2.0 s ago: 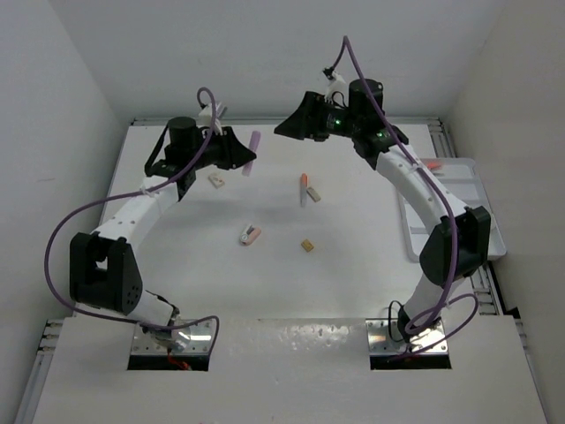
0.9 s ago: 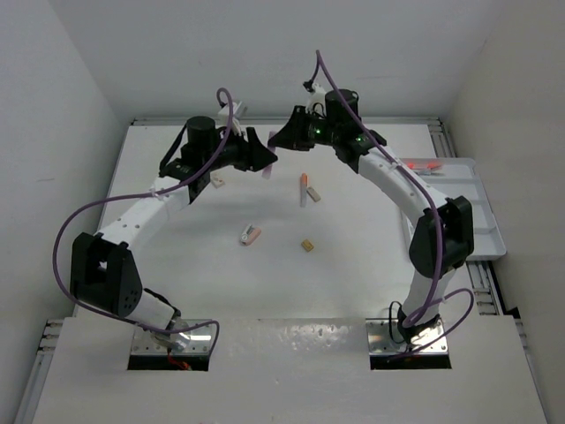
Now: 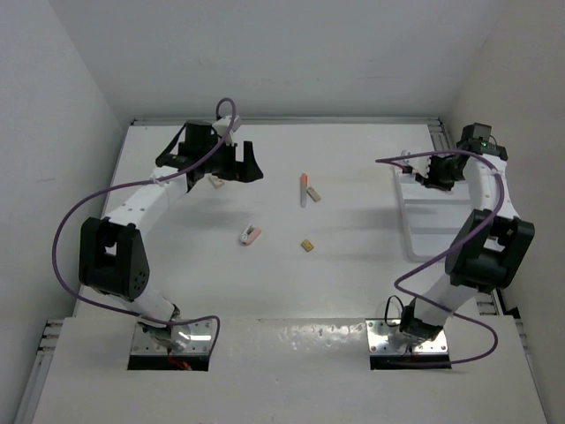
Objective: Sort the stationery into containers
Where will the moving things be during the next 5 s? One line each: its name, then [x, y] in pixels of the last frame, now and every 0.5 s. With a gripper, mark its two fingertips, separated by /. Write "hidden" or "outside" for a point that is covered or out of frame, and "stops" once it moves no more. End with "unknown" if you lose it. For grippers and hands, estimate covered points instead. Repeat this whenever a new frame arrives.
orange-capped highlighter: [304, 190] [304, 190] [304, 190] [304, 190] [304, 190] [290, 169] [274, 146] [276, 134] [284, 142] [284, 146] [341, 158]
robot's left gripper: [240, 170]/[263, 175] [239, 167]/[263, 171] [251, 162]/[277, 168] [279, 173]/[301, 176] [299, 191]/[314, 194] [297, 195]/[304, 197] [280, 186]/[284, 186] [280, 149]/[281, 147] [287, 154]/[287, 153] [286, 153]/[287, 152] [265, 148]/[282, 147]
robot's right gripper: [426, 184]/[426, 181] [426, 181]/[426, 178] [427, 189]/[426, 180] [411, 172]/[418, 159] [388, 166]/[401, 157] [381, 166]/[394, 159] [344, 166]/[358, 167] [305, 113]/[313, 117] [289, 116]/[295, 119] [282, 123]/[283, 123] [320, 128]/[321, 128]

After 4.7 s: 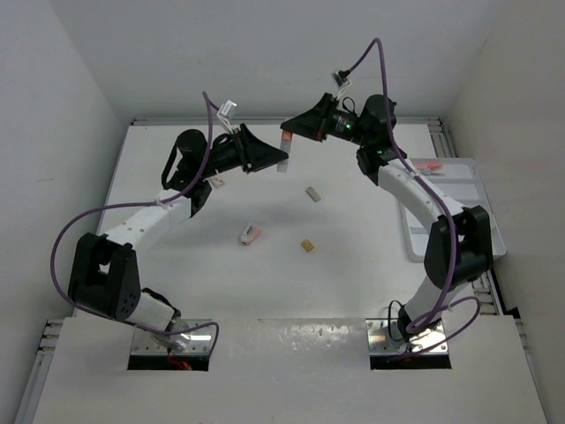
orange-capped highlighter: [284, 148] [380, 165] hidden hidden hidden hidden [424, 187] [423, 186] hidden hidden hidden
pink mini stapler: [251, 235] [251, 235] [251, 235] [251, 235] [251, 235] [251, 235] [251, 235] [251, 235] hidden [250, 235] [257, 225]
robot's left gripper: [284, 155]/[287, 153] [249, 152]/[272, 156] [247, 166]/[272, 177] [249, 169]/[273, 181] [244, 171]/[268, 181] [244, 174]/[267, 183] [241, 181]/[264, 192] [237, 222]/[257, 237] [231, 233]/[250, 248] [239, 233]/[252, 242] [247, 231]/[255, 235]
robot's right gripper: [282, 125]/[283, 125] [377, 136]/[379, 134] [422, 183]/[424, 179] [422, 181]/[422, 176] [422, 179]/[422, 175] [420, 186]/[420, 181] [412, 189]/[415, 176] [354, 184]/[368, 173] [334, 202]/[347, 202] [330, 202]/[343, 201] [327, 209]/[338, 199]

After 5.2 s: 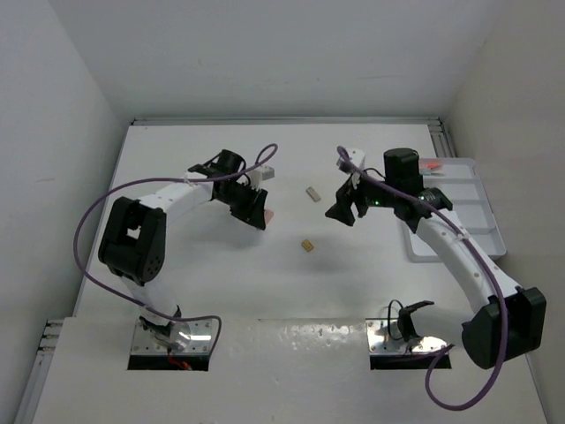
pink mini stapler: [262, 218] [279, 226] [285, 235] hidden hidden hidden [447, 209] [458, 211] stops
robot's left gripper: [259, 224]/[265, 228] [277, 233]/[280, 235] [284, 243]/[286, 245] [285, 245]/[286, 248] [276, 230]/[282, 238] [266, 210]/[275, 219] [264, 210]/[274, 219] [266, 209]/[277, 217] [267, 210]/[278, 218] [267, 211]/[279, 218] [257, 202]/[272, 209]
robot's right gripper: [325, 213]/[335, 195] [312, 230]/[306, 206] [301, 242]/[291, 224] [290, 246]/[283, 236] [315, 227]/[313, 222] [420, 208]/[422, 203] [446, 211]/[448, 206] [459, 214]/[461, 210] [457, 212]/[460, 208] [451, 214]/[453, 210] [453, 211]/[458, 202]

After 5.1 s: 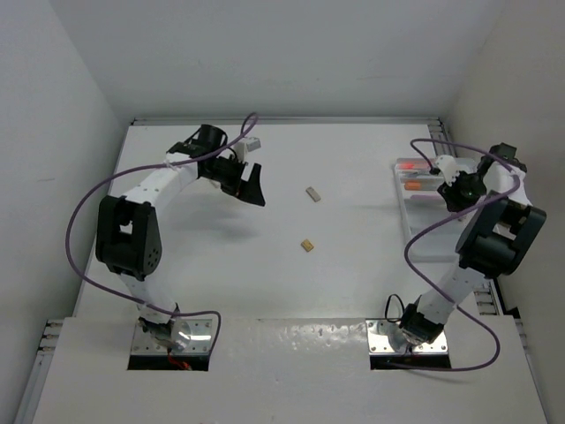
small white staple box: [216, 180] hidden hidden hidden hidden hidden [276, 188] [291, 197] [293, 201] [298, 203] [400, 202]
robot's left gripper: [249, 196]/[265, 204] [200, 178]/[227, 187] [205, 174]/[225, 189] [206, 169]/[223, 183] [214, 176]/[223, 185] [234, 176]/[243, 186] [276, 185]/[282, 199] [289, 192]/[295, 207] [288, 190]/[294, 206] [284, 183]/[295, 209] [271, 177]/[285, 201]
robot's right gripper: [448, 208]/[455, 200] [403, 195]/[412, 186] [385, 208]/[393, 201] [376, 212]/[383, 204] [372, 212]/[380, 205] [330, 202]/[337, 202] [297, 173]/[307, 177] [286, 181]/[297, 185] [283, 193]/[291, 196] [294, 196]/[295, 197] [403, 189]/[405, 190]

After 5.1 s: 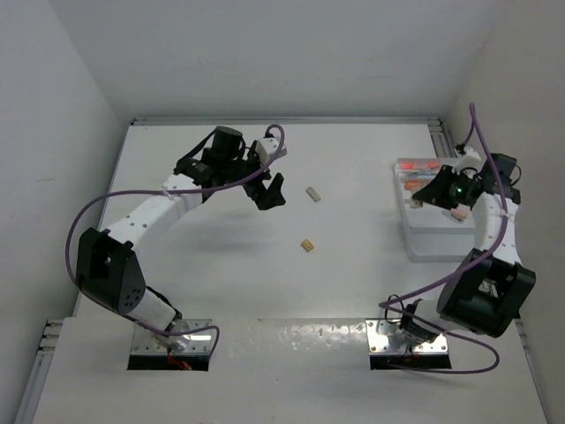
small white staple box: [416, 201] [425, 213] [424, 215] [418, 216] stops
robot's left gripper: [271, 178]/[285, 201] [271, 179]/[285, 202] [268, 180]/[283, 203] [274, 179]/[286, 202] [294, 175]/[304, 194] [307, 185]/[320, 204] [313, 186]/[325, 202] [310, 185]/[322, 202] [310, 186]/[320, 201] [307, 188]/[317, 202] [299, 200]/[307, 211]
robot's right gripper: [415, 196]/[417, 196] [426, 208]/[428, 210] [424, 207]/[427, 211] [420, 194]/[429, 202] [403, 196]/[413, 202] [399, 200]/[410, 206] [399, 200]/[410, 206] [399, 200]/[410, 206] [396, 200]/[407, 206] [393, 200]/[405, 206] [374, 201]/[385, 206]

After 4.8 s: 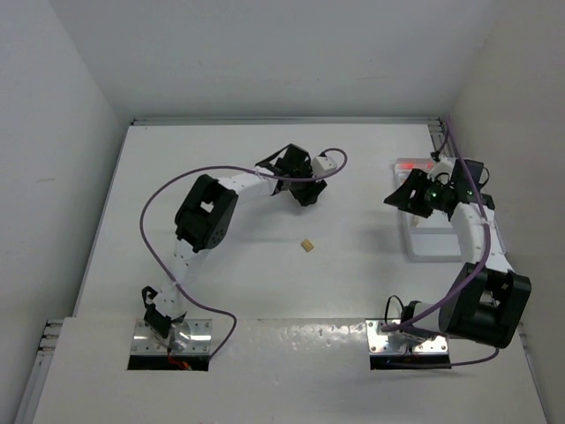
grey rectangular eraser: hidden [312, 201] [318, 205] [322, 206] [337, 204] [385, 203] [435, 240] [459, 253] [464, 249] [450, 241] [436, 238]
robot's left gripper: [307, 191]/[314, 203] [304, 196]/[311, 208] [314, 200]/[321, 212] [318, 200]/[323, 212] [317, 195]/[325, 213] [287, 181]/[301, 199] [277, 181]/[292, 198] [277, 184]/[292, 200] [277, 185]/[292, 202] [276, 195]/[286, 215] [285, 223]/[283, 246]
robot's right gripper: [385, 200]/[397, 206] [348, 205]/[358, 210] [331, 198]/[342, 206] [319, 198]/[327, 205] [320, 198]/[321, 199] [387, 195]/[388, 195] [450, 236]/[451, 237] [465, 252]/[467, 253] [469, 244]/[470, 245] [452, 233]/[459, 238] [429, 213]/[452, 226]

